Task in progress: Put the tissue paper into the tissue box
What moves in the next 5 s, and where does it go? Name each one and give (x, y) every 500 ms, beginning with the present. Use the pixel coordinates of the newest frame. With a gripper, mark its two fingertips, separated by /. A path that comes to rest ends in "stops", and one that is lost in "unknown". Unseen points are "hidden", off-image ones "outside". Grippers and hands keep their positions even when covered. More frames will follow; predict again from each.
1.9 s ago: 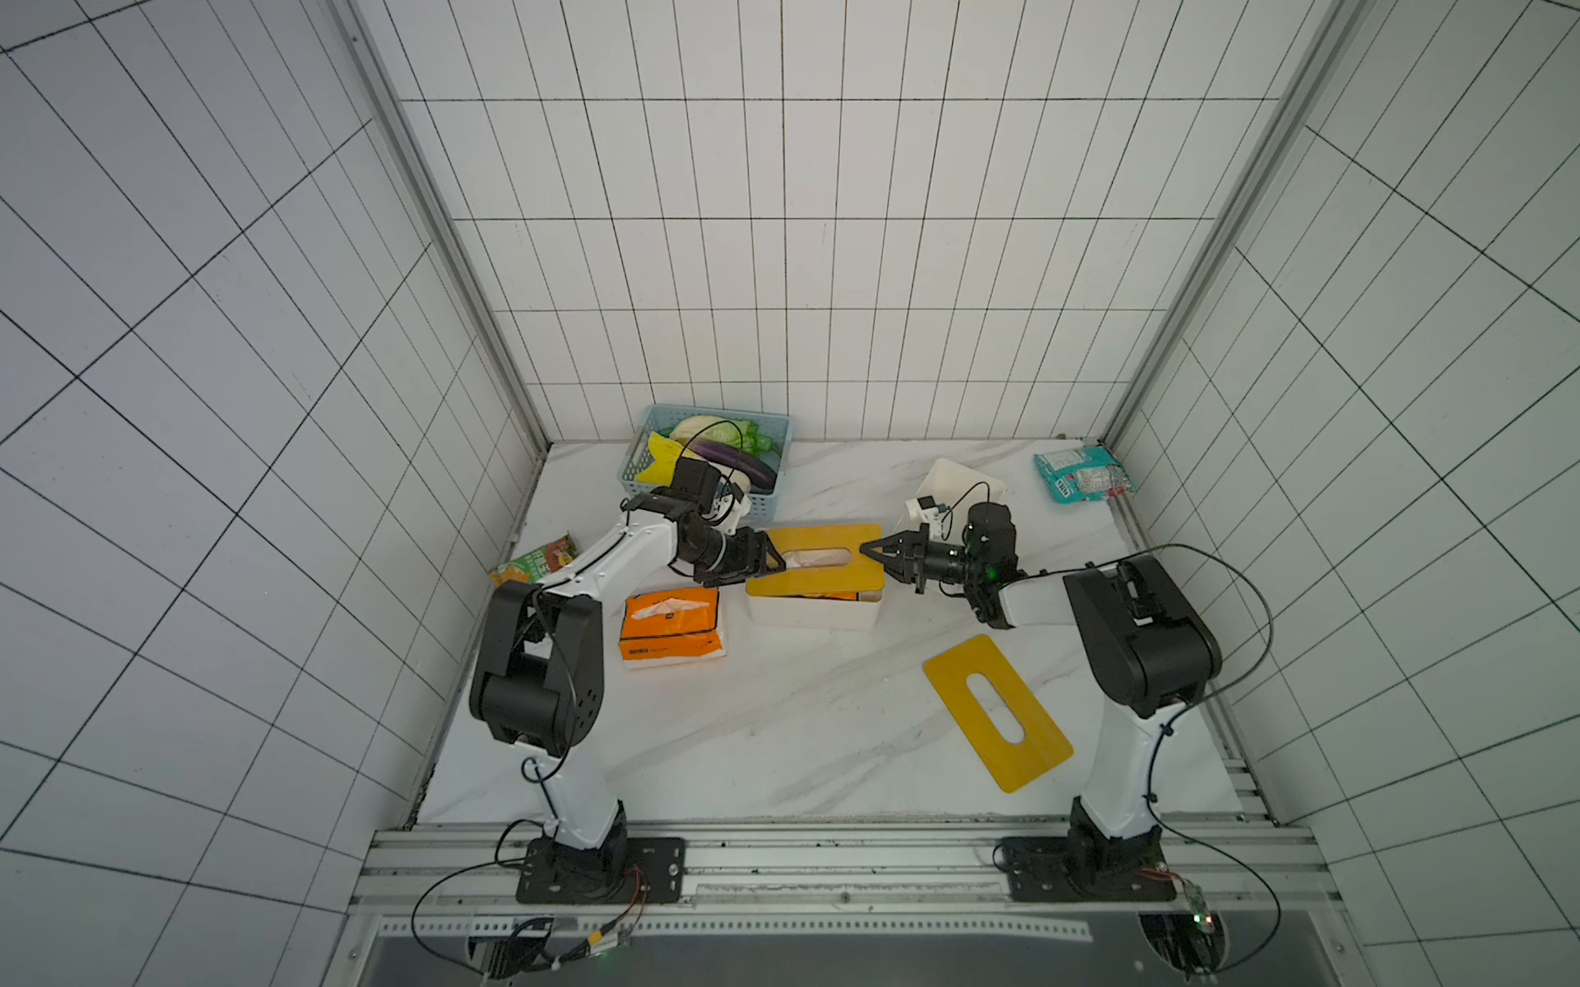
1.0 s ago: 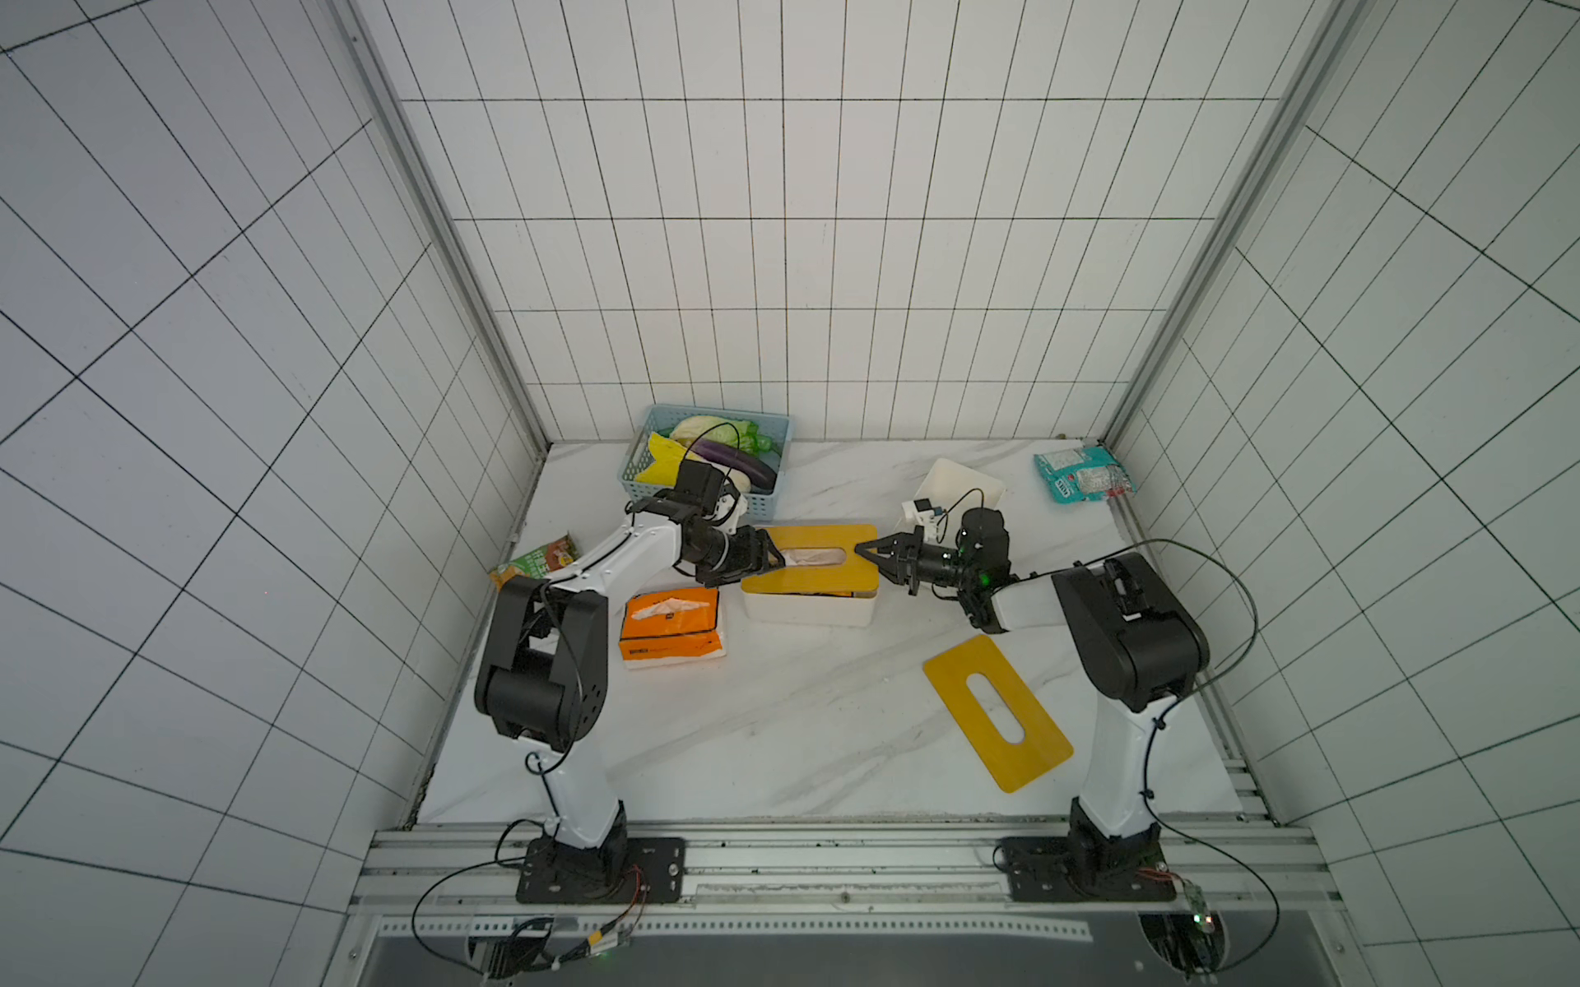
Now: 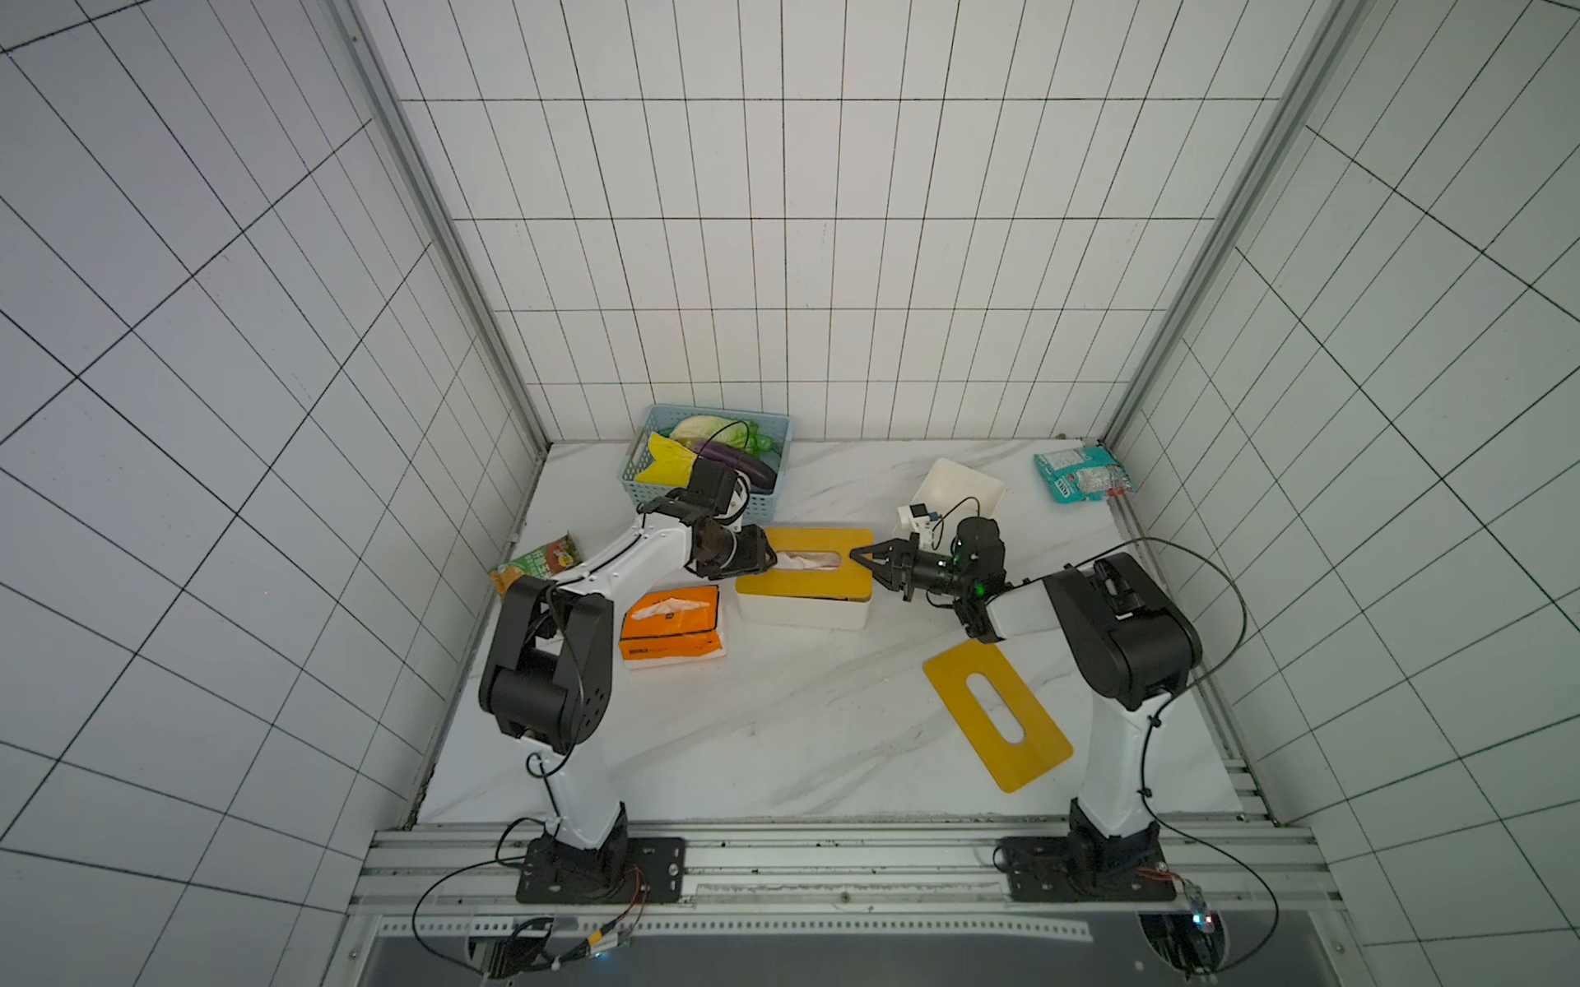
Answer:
robot's left gripper: (745, 568)/(773, 564) (745, 568)/(772, 565) (745, 568)/(772, 566) (745, 569)/(771, 567) (745, 569)/(771, 567) (738, 570)/(775, 567) (679, 528)/(731, 522) (649, 513)/(705, 502) stops
robot's right gripper: (850, 555)/(850, 558) (850, 555)/(850, 562) (869, 558)/(873, 571) (884, 583)/(896, 601) (861, 572)/(881, 586) (867, 576)/(893, 581) (801, 554)/(834, 548) (789, 566)/(817, 562) (785, 558)/(811, 555) (779, 568)/(803, 565) (782, 570)/(801, 568)

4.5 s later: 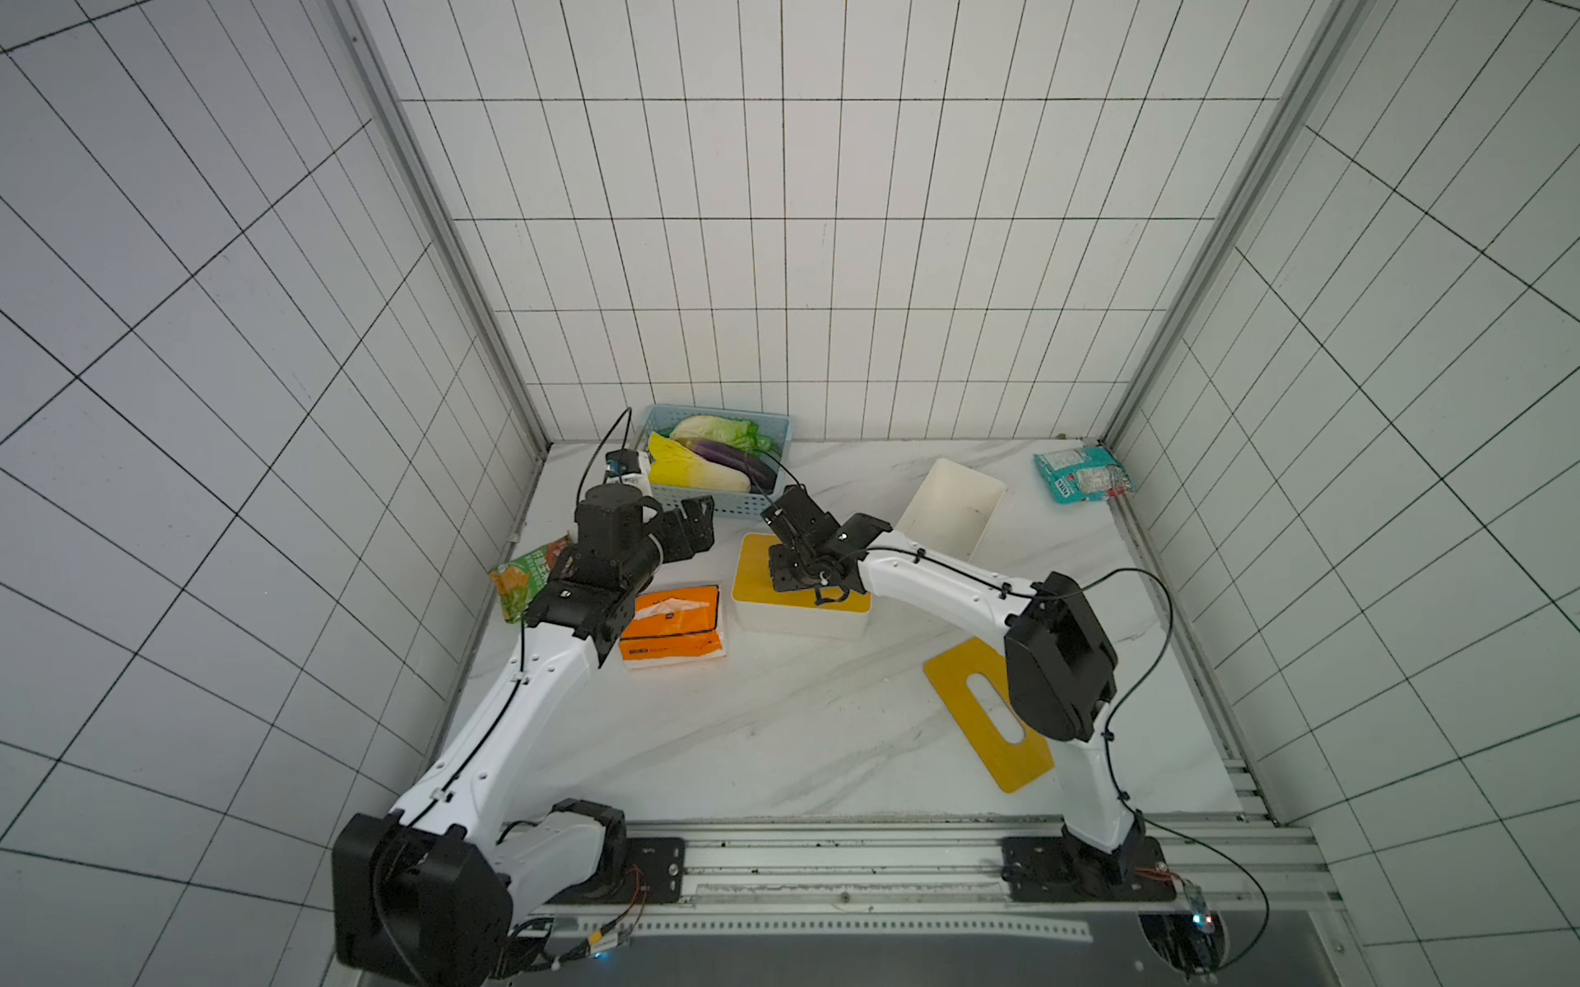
robot's right gripper: (779, 568)/(803, 565) (782, 570)/(801, 568) (790, 569)/(793, 568) (778, 548)/(797, 544) (814, 532)/(840, 510) (822, 563)/(838, 547) (820, 555)/(824, 550) (823, 548)/(828, 542) (814, 563)/(829, 546) (814, 562)/(816, 560) (812, 565)/(819, 555)

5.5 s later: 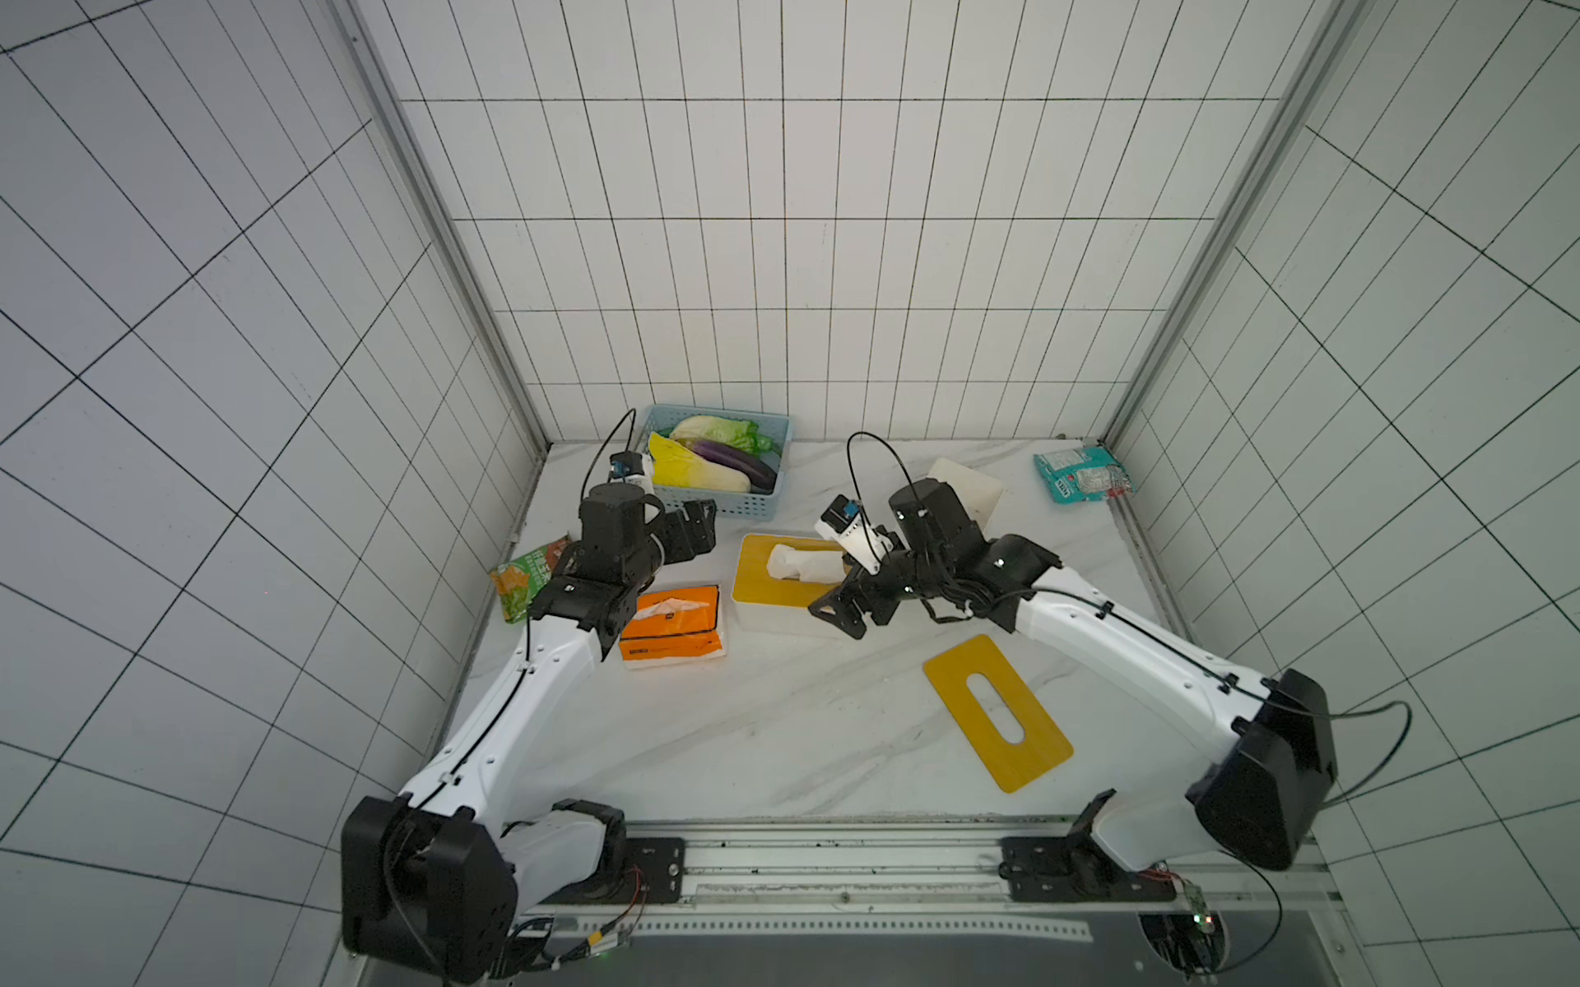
yellow slotted lid: (805, 572) (805, 572) (802, 540) (800, 513) stops
white tissue box: (805, 587) (805, 587) (803, 556) (803, 531) stops
orange tissue pack: (805, 580) (805, 580) (803, 548) (803, 521) stops
white tissue box: (945, 523) (945, 523) (945, 523) (945, 523) (945, 523) (945, 523) (945, 523) (945, 523) (952, 512) (944, 463) (849, 583)
robot's right gripper: (810, 610)/(843, 563) (741, 651)/(778, 623) (758, 610)/(798, 598) (757, 573)/(796, 566) (879, 497)/(930, 497) (925, 501)/(971, 513) (924, 475)/(952, 487) (916, 484)/(932, 490) (919, 492)/(922, 493) (918, 446)/(921, 447) (823, 604)/(823, 601)

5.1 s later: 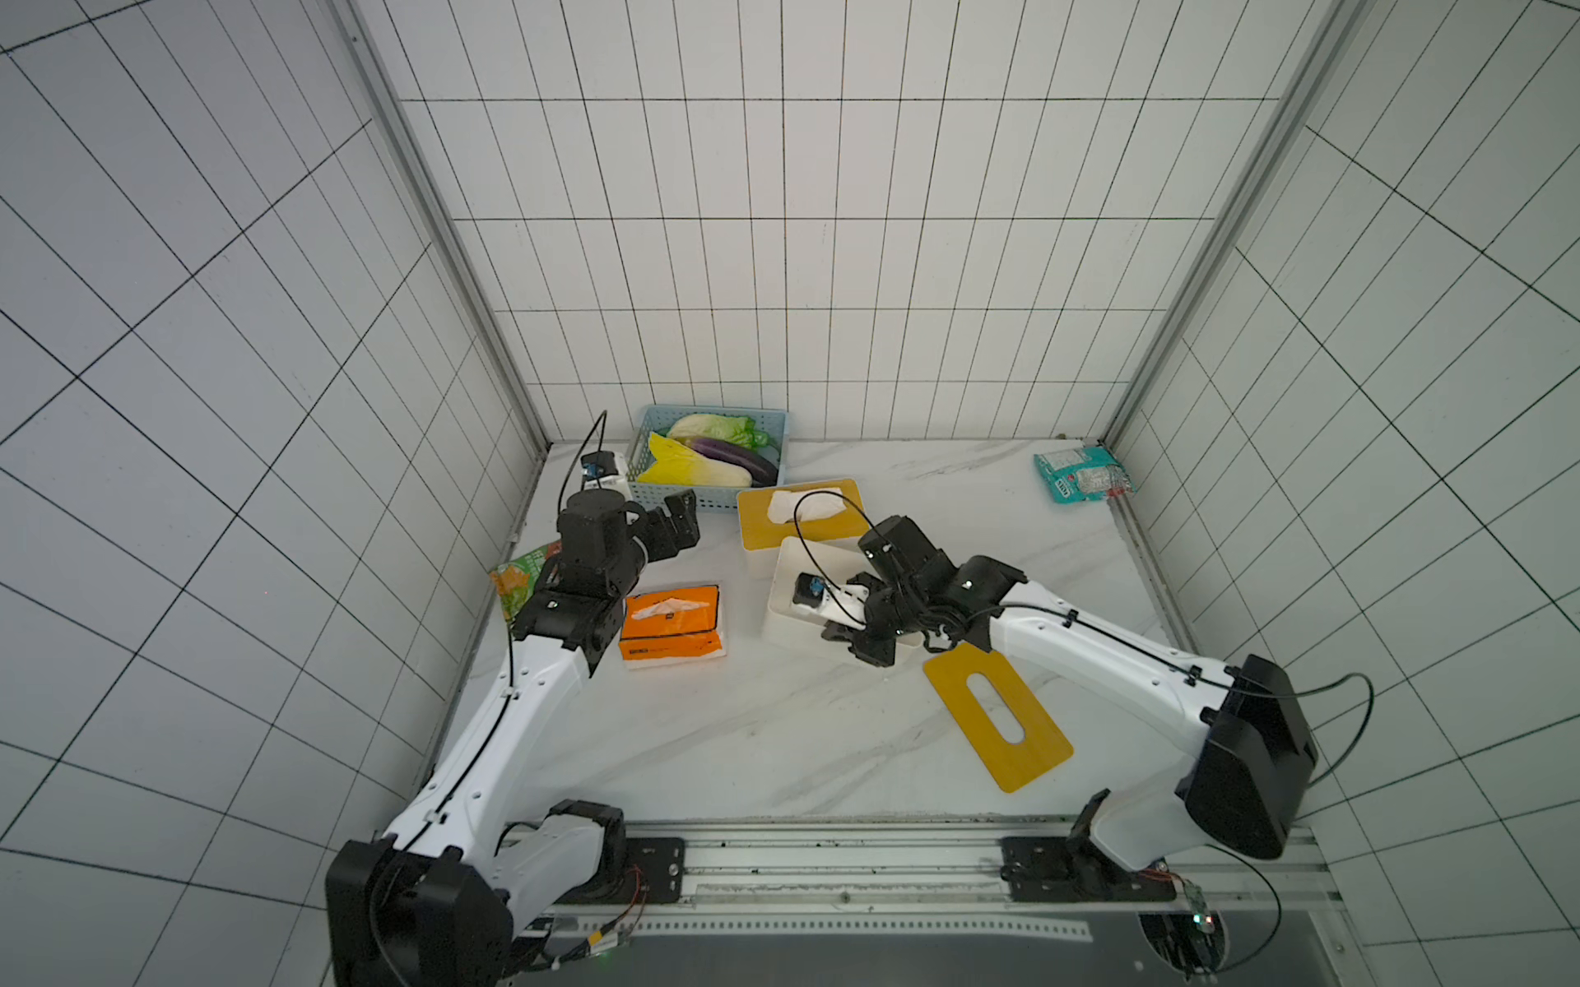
white tissue box: (834, 602) (834, 627) (835, 647) stops
robot's left gripper: (627, 513)/(688, 497) (624, 512)/(685, 495) (624, 512)/(685, 495) (610, 515)/(672, 495) (559, 523)/(623, 493) (553, 520)/(617, 488) stops
robot's right gripper: (828, 633)/(828, 629) (833, 667)/(833, 664) (829, 683)/(828, 674) (791, 689)/(782, 634) (709, 633)/(715, 575) (707, 664)/(712, 607) (685, 658)/(712, 605) (660, 644)/(702, 603) (654, 663)/(696, 621) (643, 672)/(684, 629) (646, 678)/(683, 636)

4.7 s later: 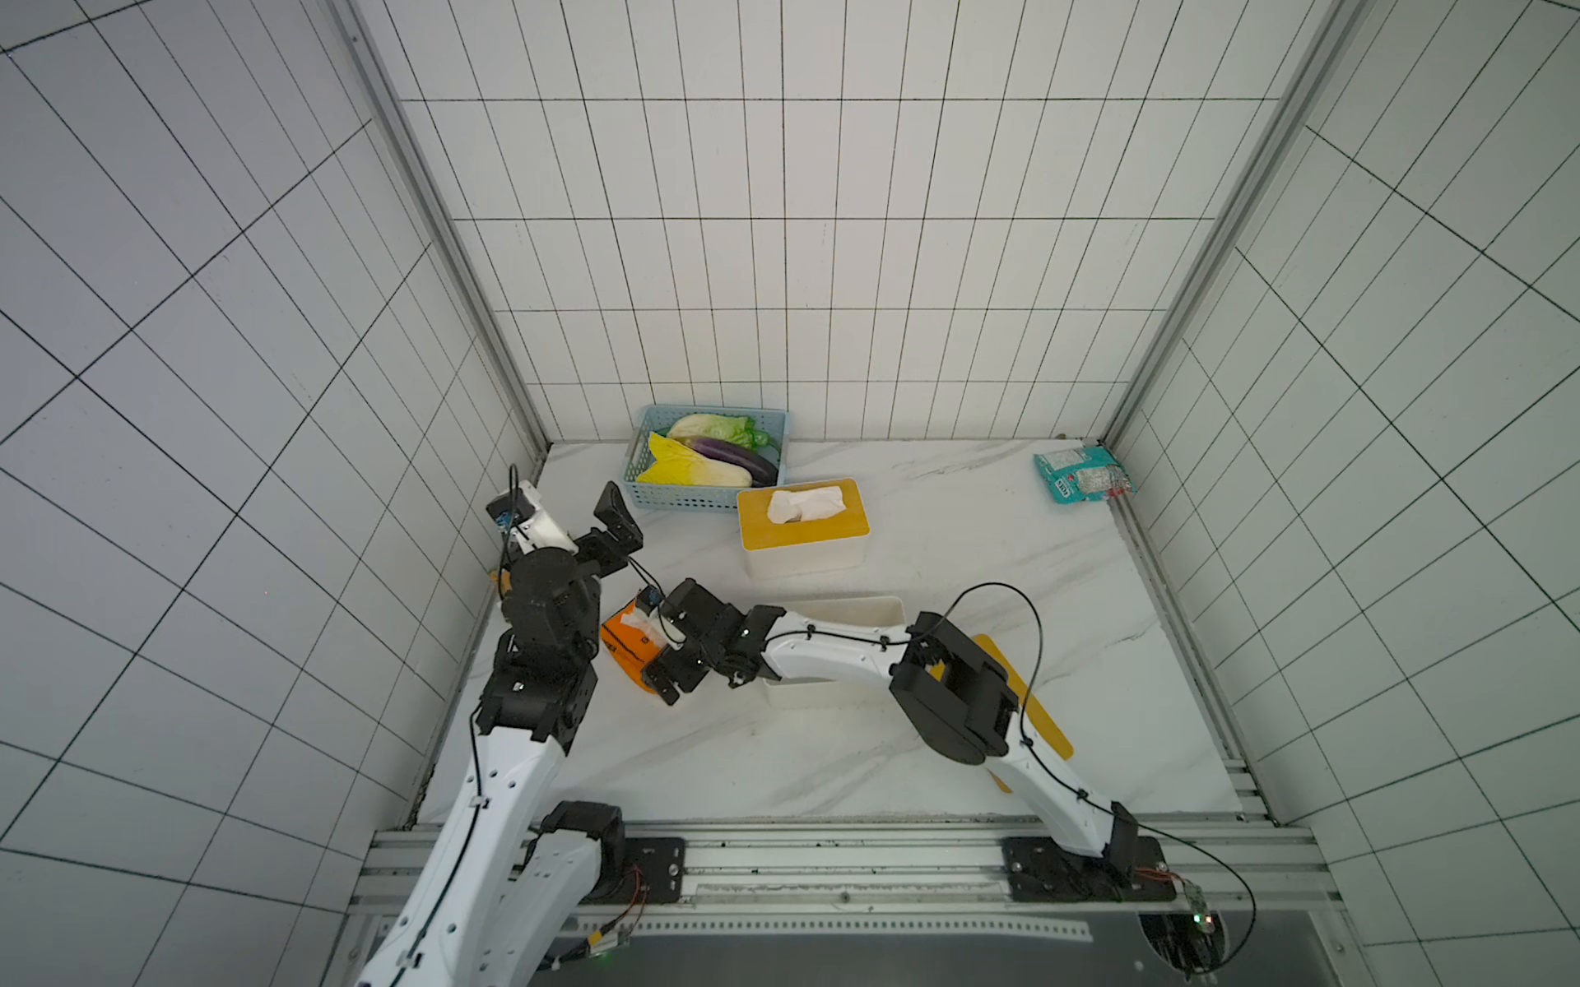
orange tissue pack: (649, 646) (651, 644) (663, 638) (764, 615) (821, 623) (831, 638) (835, 645) stops
robot's right gripper: (646, 678)/(686, 634) (649, 677)/(681, 637) (669, 668)/(695, 622) (788, 644)/(794, 596) (844, 650)/(838, 604) (849, 663)/(841, 621) (851, 671)/(843, 621) (858, 627)/(865, 562) (911, 592)/(966, 572) (945, 668)/(1002, 683) (937, 681)/(989, 706)

